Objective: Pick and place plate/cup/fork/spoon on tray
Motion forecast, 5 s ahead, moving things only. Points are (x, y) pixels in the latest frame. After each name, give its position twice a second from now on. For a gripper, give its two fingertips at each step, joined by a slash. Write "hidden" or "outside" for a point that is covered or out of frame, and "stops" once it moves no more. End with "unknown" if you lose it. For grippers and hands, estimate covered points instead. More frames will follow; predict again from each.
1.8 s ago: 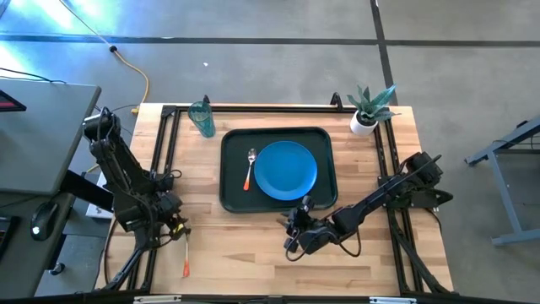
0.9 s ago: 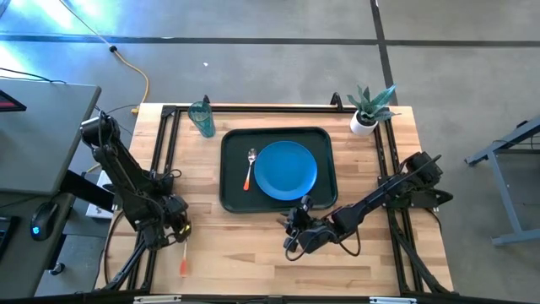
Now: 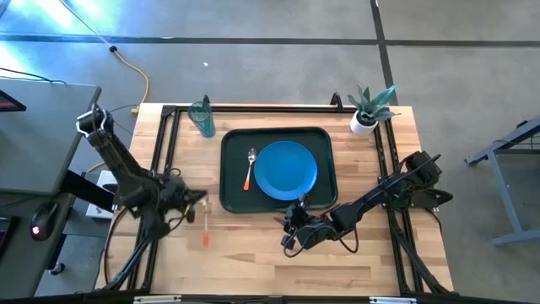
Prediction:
fork with orange handle: (206, 220) (227, 179) (238, 167) stops
robot's left gripper: (207, 192)/(207, 192) (227, 154)/(227, 154) (242, 143)/(242, 143) (246, 151)/(246, 151) (242, 147)/(243, 148) (241, 146)/(243, 147) (240, 135)/(246, 140) (221, 114)/(228, 120) (206, 94)/(214, 99) (199, 101)/(206, 106) (191, 104)/(199, 108)
robot's right gripper: (274, 218)/(277, 212) (271, 218)/(272, 212) (270, 217)/(272, 210) (269, 214)/(271, 208) (270, 215)/(271, 208) (272, 218)/(273, 212) (273, 217)/(275, 210) (307, 186)/(311, 180) (306, 169)/(309, 163) (304, 160)/(305, 154) (311, 163)/(312, 158)

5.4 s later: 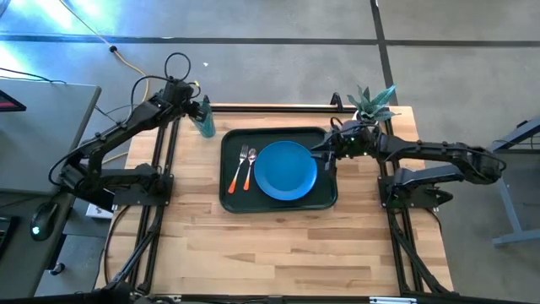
translucent teal cup: (202, 119) (202, 119) (204, 119) (237, 114) (269, 117) (300, 132) (302, 133) (299, 138) (294, 144) (301, 137) (307, 130)
robot's left gripper: (187, 100)/(195, 104) (189, 100)/(200, 106) (200, 110)/(203, 112) (230, 101)/(230, 101) (262, 108)/(262, 108) (289, 121)/(290, 121) (295, 121)/(295, 122) (293, 126)/(294, 127) (295, 129)/(295, 130) (297, 130)/(297, 132) (296, 121)/(298, 129)
robot's right gripper: (310, 156)/(310, 150) (309, 149)/(310, 144) (311, 142)/(312, 136) (312, 129)/(315, 124) (314, 141)/(317, 132) (310, 136)/(318, 118) (299, 145)/(304, 124) (292, 148)/(298, 128) (291, 149)/(296, 128) (289, 153)/(293, 135) (311, 137)/(323, 123)

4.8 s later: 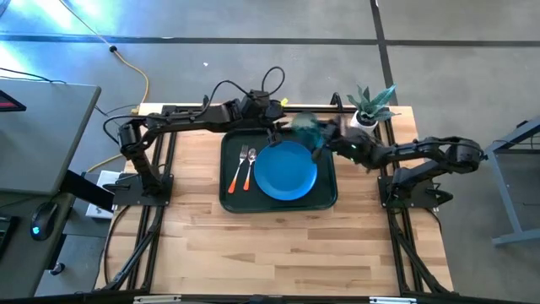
translucent teal cup: (307, 130) (308, 130) (308, 131) (309, 131) (308, 132) (308, 135) (309, 136) (309, 137) (309, 138) (312, 138) (316, 138)
robot's left gripper: (286, 115)/(287, 121) (300, 144)/(301, 150) (283, 155)/(284, 160) (270, 160)/(271, 166) (267, 163)/(269, 169) (268, 163)/(269, 168) (270, 158)/(272, 164) (269, 150)/(271, 157) (270, 136)/(272, 143) (268, 135)/(271, 142) (269, 131)/(273, 141)
robot's right gripper: (298, 137)/(308, 122) (311, 134)/(324, 122) (304, 132)/(319, 122) (298, 135)/(313, 126) (297, 134)/(313, 126) (296, 140)/(313, 130) (297, 137)/(314, 128) (295, 142)/(312, 131) (296, 140)/(314, 129) (298, 141)/(315, 131) (302, 143)/(319, 133)

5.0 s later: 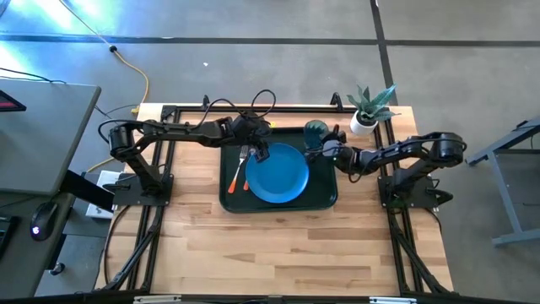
robot's left gripper: (269, 131)/(273, 141) (269, 130)/(274, 144) (265, 130)/(271, 144) (260, 128)/(266, 142) (260, 117)/(267, 131) (244, 120)/(246, 124) (230, 139)/(230, 140) (217, 142)/(217, 142) (203, 143)/(203, 143) (203, 142)/(203, 142) (209, 152)/(209, 152)
robot's right gripper: (302, 143)/(319, 133) (300, 147)/(316, 136) (305, 149)/(320, 136) (315, 151)/(330, 139) (318, 152)/(327, 137) (323, 154)/(323, 153) (342, 174)/(341, 174) (348, 175)/(348, 175) (347, 193)/(347, 193) (350, 191)/(350, 191) (346, 188)/(346, 188)

